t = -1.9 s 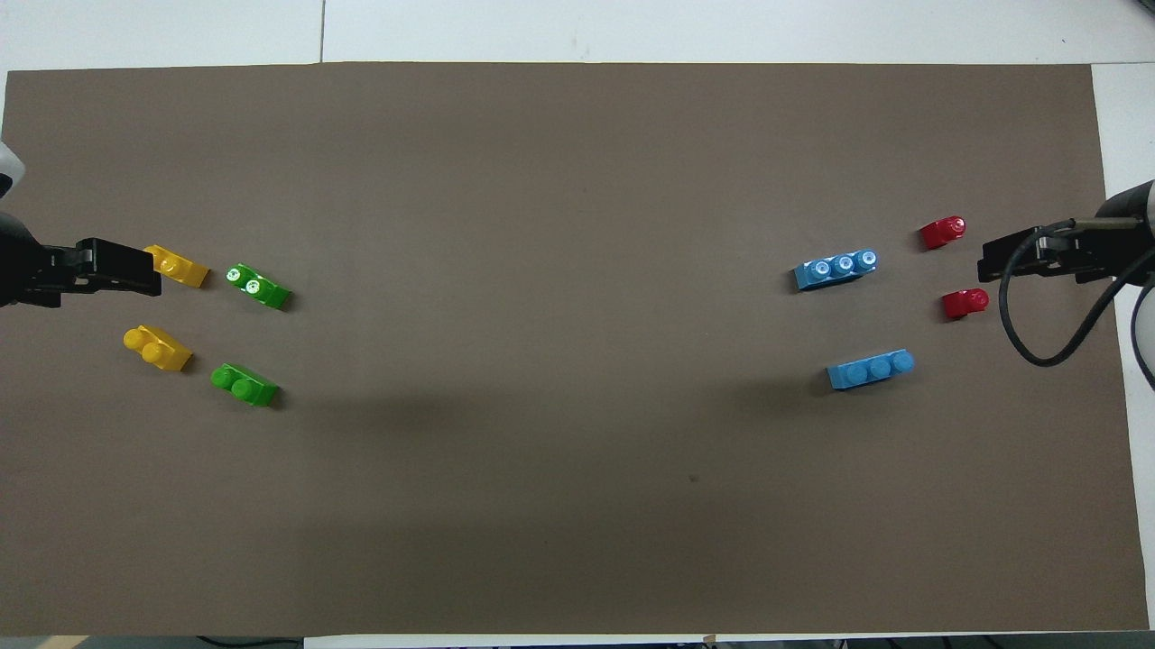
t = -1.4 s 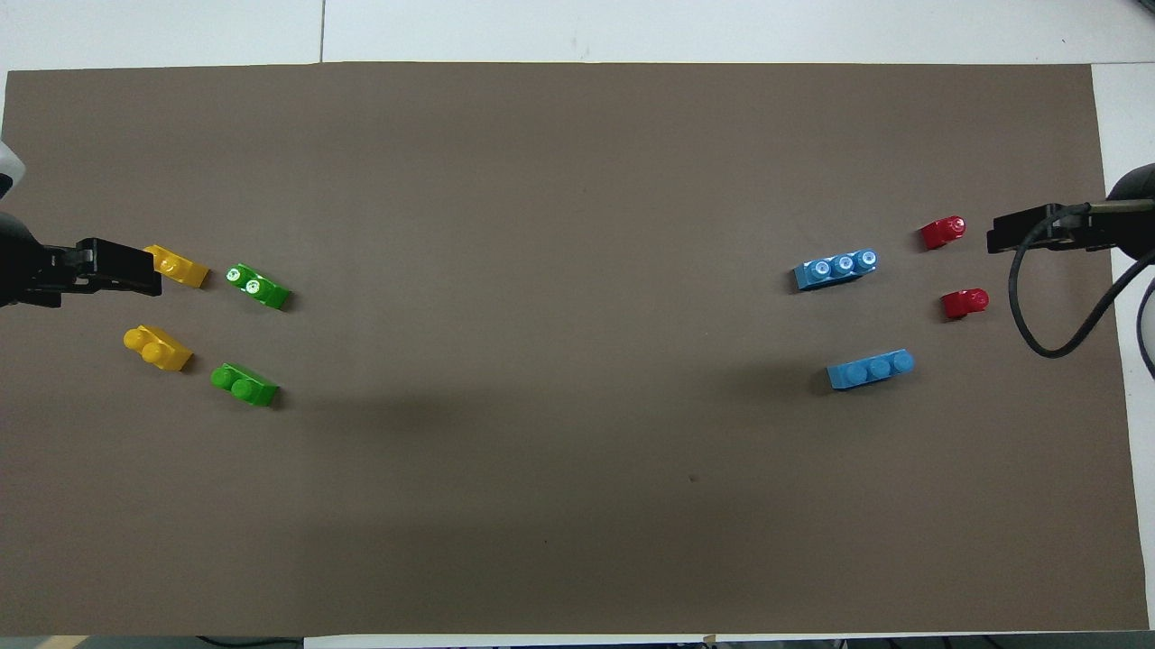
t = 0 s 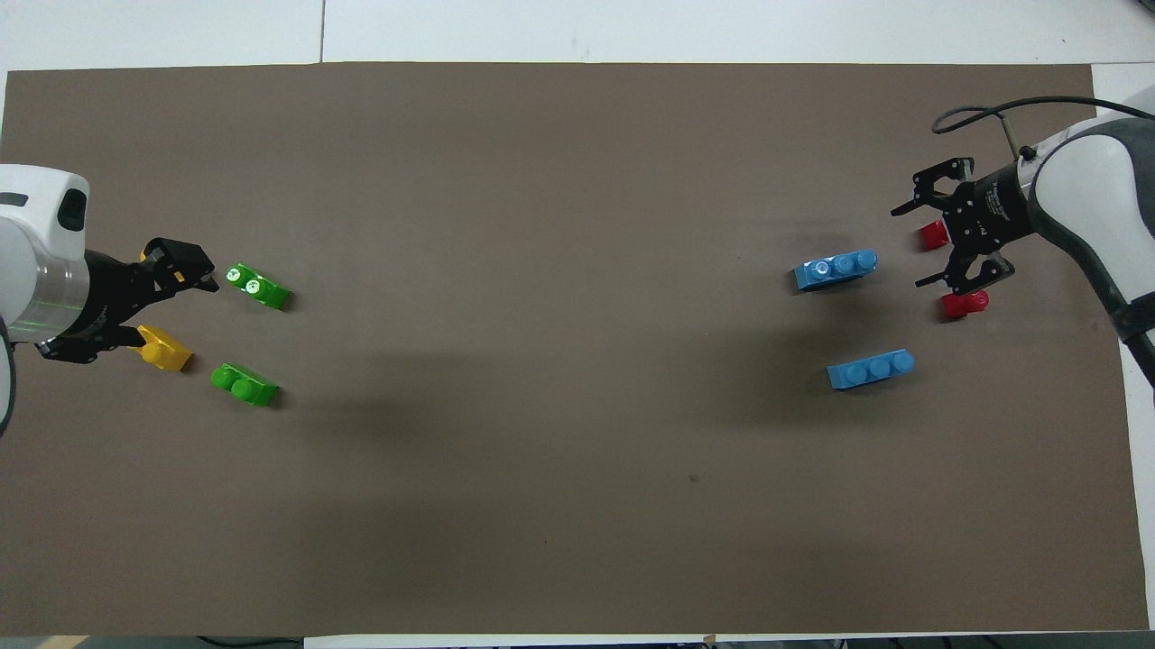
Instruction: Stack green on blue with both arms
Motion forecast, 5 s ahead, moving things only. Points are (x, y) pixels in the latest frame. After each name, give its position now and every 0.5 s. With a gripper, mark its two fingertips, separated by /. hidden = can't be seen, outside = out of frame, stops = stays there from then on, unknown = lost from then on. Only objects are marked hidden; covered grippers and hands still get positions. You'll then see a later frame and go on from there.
green brick: (258, 287) (258, 287) (258, 287) (258, 287) (258, 287) (258, 288) (257, 286) (272, 257) (365, 255) (449, 273) (505, 287)
long blue brick: (836, 270) (836, 270) (836, 270) (834, 268) (831, 257) (794, 225) (662, 228) (569, 263) (548, 290) (552, 299) (557, 301)
robot's left gripper: (207, 281)/(140, 333) (238, 254)/(189, 308) (237, 250)/(199, 307) (240, 241)/(212, 300) (257, 249)/(231, 306) (256, 258)/(237, 301) (252, 269)/(243, 289) (260, 244)/(249, 265) (355, 234)/(348, 259) (452, 260)/(446, 287) (501, 275)/(497, 300)
robot's right gripper: (918, 279)/(895, 214) (900, 273)/(878, 212) (878, 272)/(857, 212) (863, 278)/(844, 221) (840, 267)/(832, 245) (818, 230)/(811, 207) (667, 240)/(663, 215) (575, 279)/(574, 254) (568, 303)/(568, 280) (571, 312)/(572, 289) (573, 312)/(573, 289)

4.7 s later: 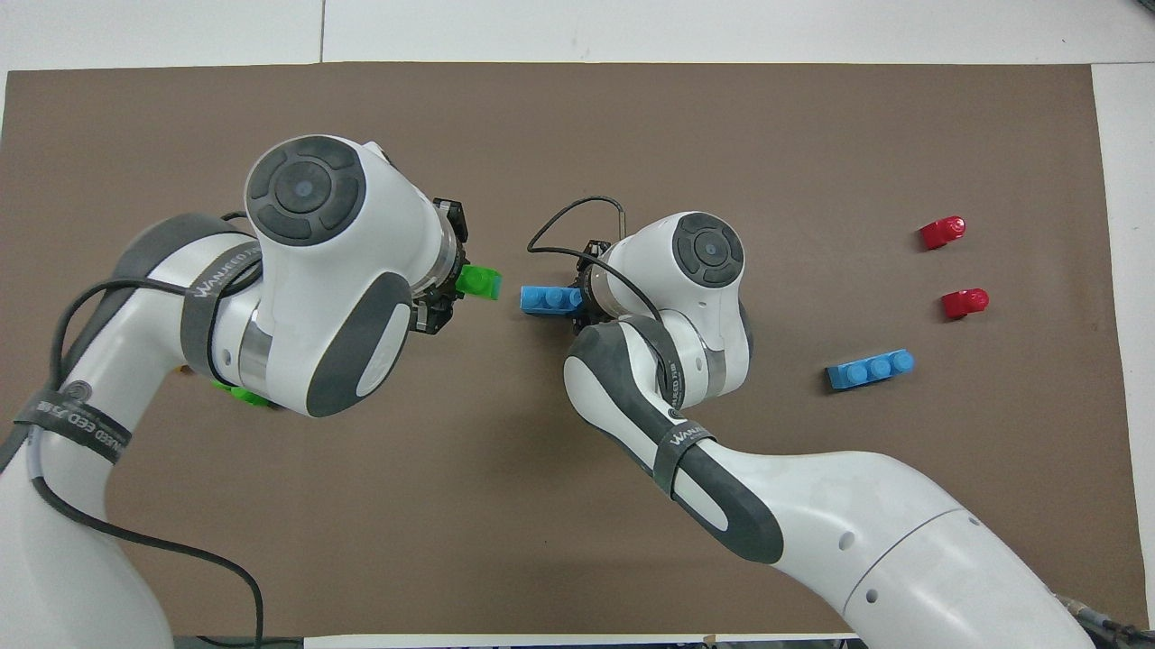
green brick: (473, 279) (520, 290) (531, 289) hidden hidden (545, 294) stops
robot's left gripper: (477, 270)/(472, 296) (509, 272)/(506, 297) (520, 271)/(518, 294) (534, 283)/(532, 307) (533, 284)/(532, 307) (508, 258)/(502, 319) (443, 231)/(432, 303) (348, 211)/(312, 279) (204, 209)/(131, 253) (147, 260)/(57, 279) (144, 277)/(47, 294)
robot's right gripper: (572, 312)/(573, 289) (573, 312)/(573, 289) (573, 311)/(574, 289) (574, 312)/(574, 289) (574, 312)/(574, 289) (581, 318)/(582, 278) (637, 303)/(636, 246) (754, 284)/(731, 224) (884, 266)/(824, 230) (934, 285)/(848, 275) (1062, 261)/(967, 262)

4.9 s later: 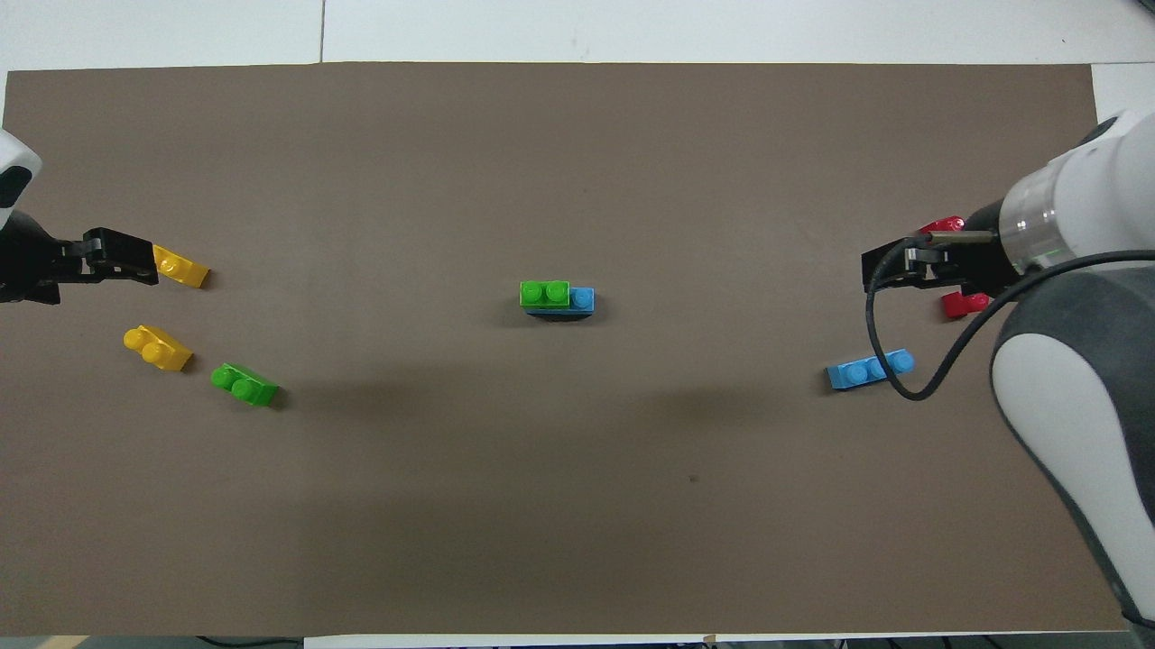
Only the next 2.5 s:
robot's right gripper: (1051, 263)/(956, 264) (1068, 258)/(973, 259) (1070, 257)/(974, 259) (1076, 258)/(980, 259) (1080, 258)/(984, 258) unknown

